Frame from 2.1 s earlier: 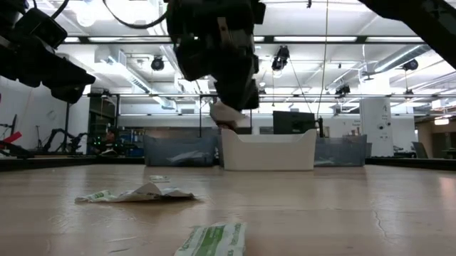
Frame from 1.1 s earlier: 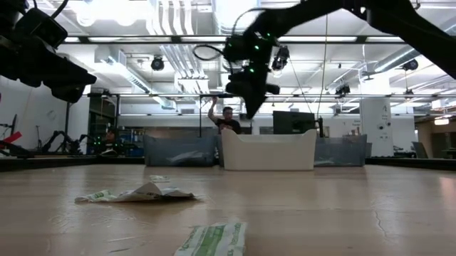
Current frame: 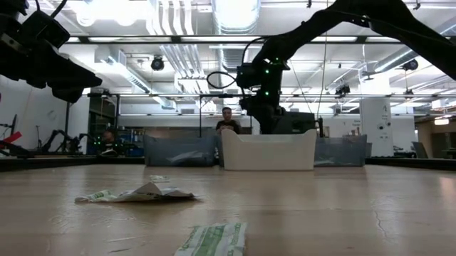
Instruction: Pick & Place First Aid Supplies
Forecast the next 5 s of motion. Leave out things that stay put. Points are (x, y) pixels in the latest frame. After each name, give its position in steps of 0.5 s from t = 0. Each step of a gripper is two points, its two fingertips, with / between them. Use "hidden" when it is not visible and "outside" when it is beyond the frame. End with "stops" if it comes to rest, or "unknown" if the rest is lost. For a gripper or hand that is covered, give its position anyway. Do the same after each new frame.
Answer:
white paper packet: (160, 192) (160, 192) (160, 192) (160, 192) (160, 192) (160, 192) (160, 192) (164, 191) (188, 188) (210, 188) (225, 161)
green and white towelette packet: (114, 197) (114, 197) (114, 197) (114, 197) (114, 197) (114, 197) (114, 197) (117, 197) (140, 196) (161, 194) (161, 194)
robot's right gripper: (265, 141)/(265, 141) (246, 114)/(249, 115) (231, 89)/(232, 92) (211, 49)/(212, 58) (189, 70)/(199, 90) (178, 100)/(190, 117) (172, 160)/(184, 171) (183, 234)/(194, 230) (201, 228)/(204, 226) (213, 180)/(213, 180) (178, 99)/(178, 99)

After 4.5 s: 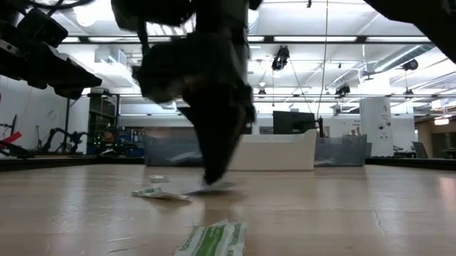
white paper packet: (210, 188) (225, 161) (240, 134) hidden hidden hidden hidden hidden hidden hidden hidden
robot's left gripper: (97, 87)/(90, 84) (97, 87)/(90, 84) (97, 87)/(90, 84) (97, 87)/(91, 84) (99, 86)/(93, 84) (100, 87)/(95, 84) (99, 84)/(94, 80) (98, 82)/(92, 77) (99, 77)/(94, 71) stops
robot's right gripper: (213, 180)/(213, 180) (178, 99)/(178, 99) (237, 112)/(237, 112) (257, 125)/(257, 125) (264, 139)/(264, 139) (260, 140)/(263, 139) (248, 97)/(252, 99) (239, 19)/(242, 27) outside (198, 82)/(203, 92) (155, 147)/(166, 153)

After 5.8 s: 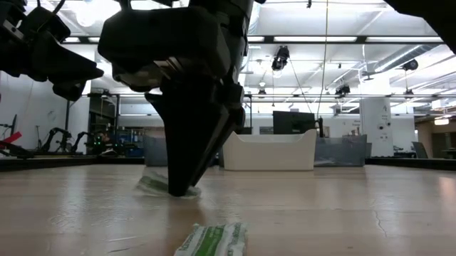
green and white towelette packet: (167, 186) (237, 138) (277, 70) (329, 97) (327, 116) (325, 135) (323, 146) hidden hidden hidden hidden
robot's left gripper: (99, 78)/(94, 73) (99, 78)/(94, 73) (99, 79)/(94, 74) (103, 81)/(98, 78) (105, 82)/(101, 79) (106, 83)/(103, 80) (106, 83)/(103, 80) (106, 83)/(103, 80) (106, 83)/(102, 80) (105, 83)/(102, 80) (105, 57)/(101, 48)
robot's right gripper: (185, 202)/(189, 200) (243, 157)/(243, 157) (277, 70)/(277, 70) (331, 94)/(331, 94) (325, 121)/(325, 121) (324, 144)/(324, 144) (320, 148)/(325, 147) (283, 109)/(291, 111) (221, 58)/(226, 65) (196, 46)/(201, 54) (203, 52)/(207, 60)

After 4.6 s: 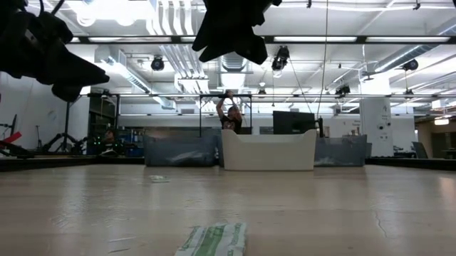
green and white towelette packet: (159, 178) (159, 178) (159, 178) (159, 178) (159, 178) (159, 178) (158, 178) (162, 178) (170, 179) stops
robot's left gripper: (105, 83)/(102, 79) (104, 42)/(99, 32) (127, 72)/(125, 65) (164, 107)/(164, 103) (170, 144)/(161, 146) (169, 170)/(160, 175) (163, 180)/(158, 183) (162, 181)/(162, 181) (180, 170)/(180, 170) (174, 169)/(173, 170) (172, 170)/(169, 173)
robot's right gripper: (196, 50)/(201, 58) (207, 55)/(210, 61) (236, 44)/(237, 47) (286, 25)/(286, 27) (316, 32)/(316, 34) stops

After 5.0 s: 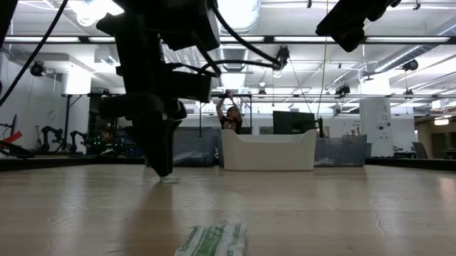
green and white towelette packet: (170, 179) (178, 180) (208, 132) (233, 90) (252, 56) (260, 47) (261, 50) (263, 48) (265, 46) (285, 68) (302, 90)
robot's left gripper: (172, 170)/(169, 173) (169, 195)/(168, 197) (184, 179)/(184, 179) (236, 71)/(236, 71) (246, 44)/(246, 44) (250, 42)/(250, 42) (249, 44)/(249, 44) (251, 41)/(251, 41) (253, 40)/(253, 40) (246, 30)/(251, 31) (213, 59)/(220, 61)
robot's right gripper: (317, 31)/(317, 33) (318, 31)/(317, 33) (318, 30)/(317, 33) (320, 29)/(319, 31) (289, 36)/(289, 43) (268, 40)/(272, 50) (259, 49)/(264, 57) (260, 50)/(264, 56) (261, 52)/(261, 52) (266, 56)/(266, 56) (306, 94)/(306, 94)

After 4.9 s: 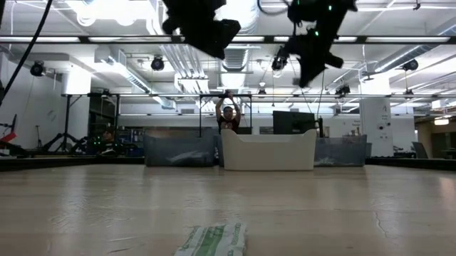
green and white towelette packet: (301, 85) (310, 110) (319, 135) hidden hidden hidden hidden hidden hidden hidden hidden
green and white towelette packet: (213, 241) (213, 241) (213, 241) (213, 241) (213, 241) (213, 241) (213, 241) (213, 241) (213, 241) (214, 242) (247, 233)
robot's left gripper: (215, 49)/(222, 52) (197, 90)/(204, 91) (179, 94)/(185, 92) (156, 96)/(160, 93) (150, 110)/(153, 106) (150, 110)/(153, 107) (148, 113)/(150, 109) (148, 114)/(149, 110) stops
robot's right gripper: (298, 86)/(298, 86) (314, 124)/(314, 124) (321, 138)/(321, 138) (314, 135)/(319, 136) (298, 82)/(301, 88) outside outside (273, 20)/(249, 40) (246, 98)/(202, 123) (209, 208)/(192, 202) (256, 238)/(240, 221)

